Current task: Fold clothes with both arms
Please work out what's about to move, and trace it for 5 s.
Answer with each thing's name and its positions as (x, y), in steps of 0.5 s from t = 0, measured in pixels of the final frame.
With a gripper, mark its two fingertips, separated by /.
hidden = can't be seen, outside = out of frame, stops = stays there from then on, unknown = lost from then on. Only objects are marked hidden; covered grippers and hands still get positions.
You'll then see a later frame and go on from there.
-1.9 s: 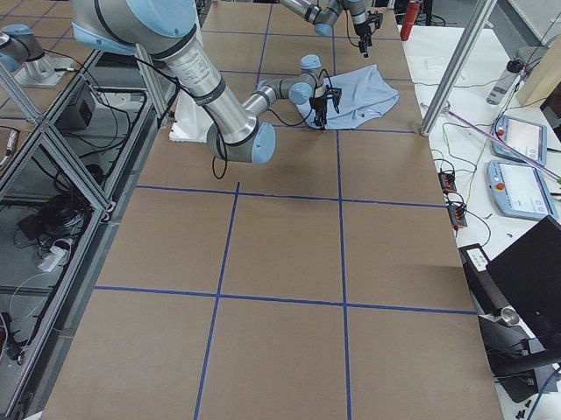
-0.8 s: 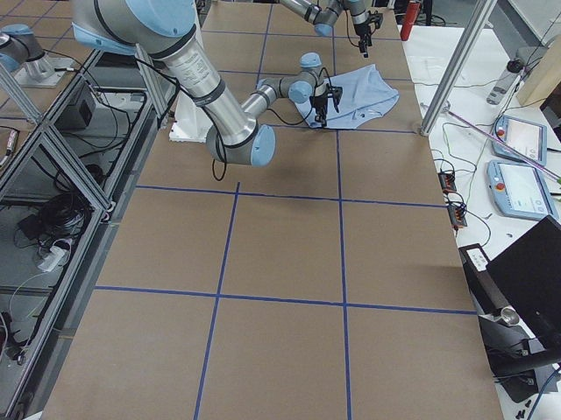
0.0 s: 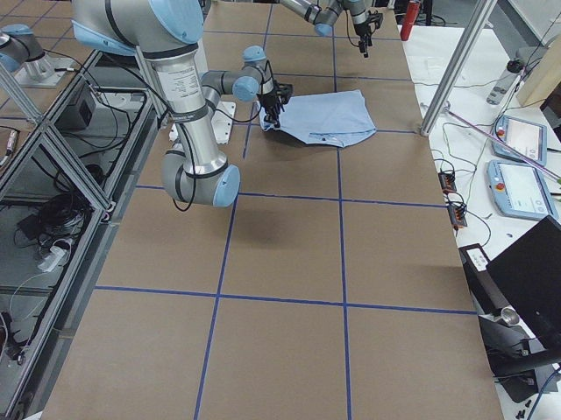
light blue shirt: (322, 118) (311, 122) (310, 123) (310, 123) (310, 123) (310, 123) (310, 123) (310, 123) (309, 123) (307, 125) (305, 126)
robot's left gripper: (370, 48)/(366, 59) (370, 48)/(366, 58) (360, 47)/(356, 56) (345, 46)/(342, 53) stops
robot's right gripper: (279, 127)/(279, 128) (264, 129)/(263, 129) (271, 119)/(267, 131) (268, 121)/(267, 134) (259, 126)/(262, 133) (256, 127)/(258, 133) (258, 130)/(258, 130) (259, 132)/(259, 132) (256, 145)/(256, 145) (249, 147)/(249, 149) (259, 134)/(260, 144)

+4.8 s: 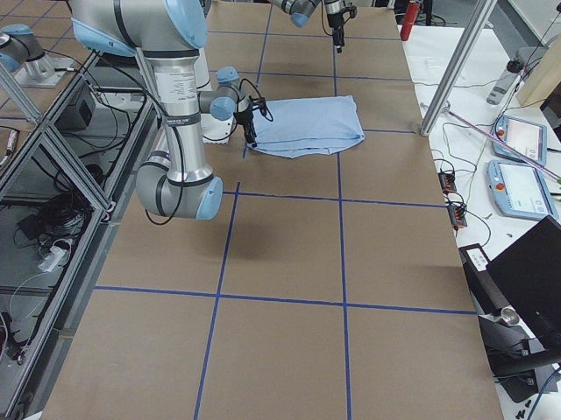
robot's right gripper: (255, 139)/(255, 147) (262, 132)/(264, 144) (261, 140)/(262, 144) (261, 141)/(262, 141) (263, 139)/(263, 139) (258, 142)/(258, 144) (262, 132)/(261, 145) (279, 131)/(281, 143) (283, 136)/(286, 147) (282, 139)/(286, 150) (288, 146)/(292, 156)

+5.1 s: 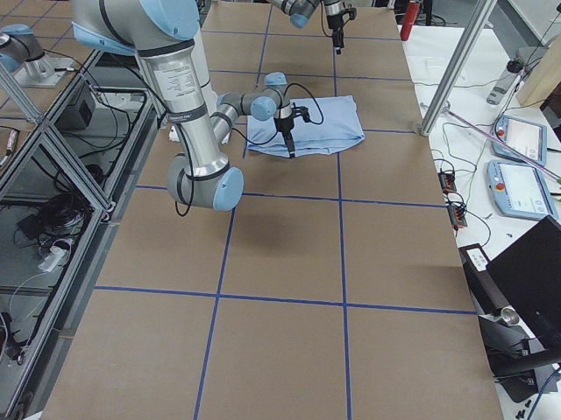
robot's left gripper: (342, 50)/(339, 56) (342, 50)/(339, 56) (342, 50)/(339, 56) (342, 50)/(339, 56) (342, 50)/(339, 56) (342, 50)/(339, 56) (335, 55)/(332, 59) (302, 64)/(302, 66) (273, 81)/(276, 82) (261, 92)/(266, 92) (256, 97)/(261, 100)
robot's right gripper: (288, 147)/(292, 158) (294, 144)/(298, 155) (315, 132)/(318, 143) (322, 135)/(326, 146) (324, 138)/(328, 148) (329, 149)/(335, 159) (325, 144)/(328, 157) (301, 136)/(298, 154) (278, 129)/(272, 148) stops

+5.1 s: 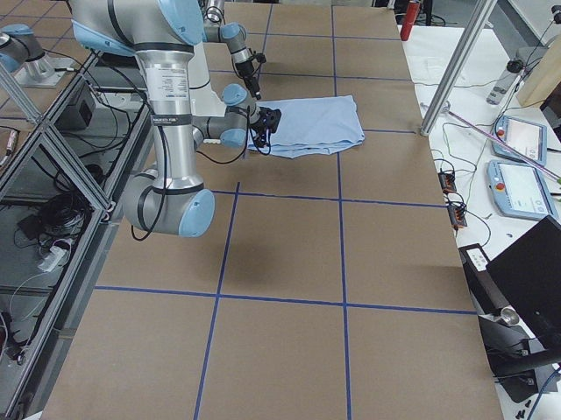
robot's left gripper: (255, 98)/(260, 101) (250, 102)/(255, 104) (249, 104)/(254, 106) stops
robot's right gripper: (275, 127)/(269, 145) (275, 126)/(269, 145) (275, 127)/(269, 145) (275, 127)/(269, 145) (275, 126)/(269, 145) (274, 126)/(268, 145) (271, 130)/(262, 145) (265, 130)/(255, 144) (261, 131)/(250, 145) stops

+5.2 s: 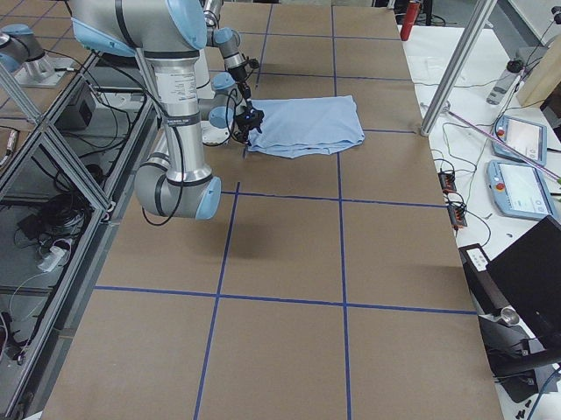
robot's right gripper: (260, 134)/(250, 145) (262, 133)/(253, 145) (262, 135)/(257, 140) (261, 138)/(260, 139) (264, 133)/(254, 145) (266, 137)/(255, 151) (266, 141)/(256, 153) (266, 142)/(257, 154) (265, 143)/(257, 154) (265, 144)/(257, 153) (263, 146)/(261, 149)

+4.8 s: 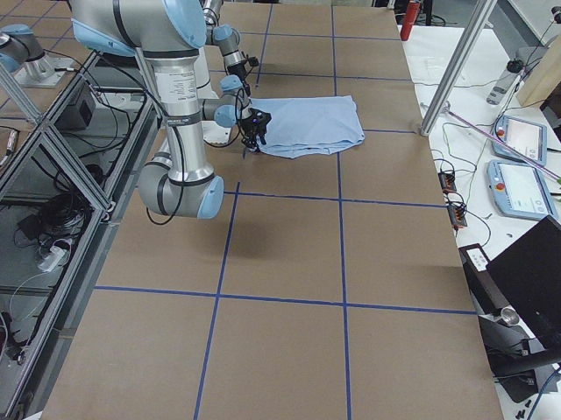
light blue shirt: (305, 126) (306, 125) (300, 122) (294, 118) (296, 118) (301, 120) (305, 121) (309, 123) stops
robot's left gripper: (250, 106)/(250, 106) (250, 106)/(250, 106) (247, 95)/(247, 95) (243, 71)/(243, 71) (266, 70)/(266, 70) (296, 79)/(296, 79) (312, 84)/(312, 84) (316, 93)/(316, 93) (317, 92)/(317, 94) (320, 81)/(321, 88) (321, 79)/(322, 86)
robot's right gripper: (265, 144)/(258, 152) (264, 146)/(263, 147) (264, 132)/(263, 133) (257, 114)/(257, 115) (273, 118)/(272, 118) (304, 128)/(304, 129) (317, 131)/(316, 132) (321, 135)/(320, 135) (327, 132)/(324, 136) (325, 117)/(318, 131) (307, 120)/(305, 133)

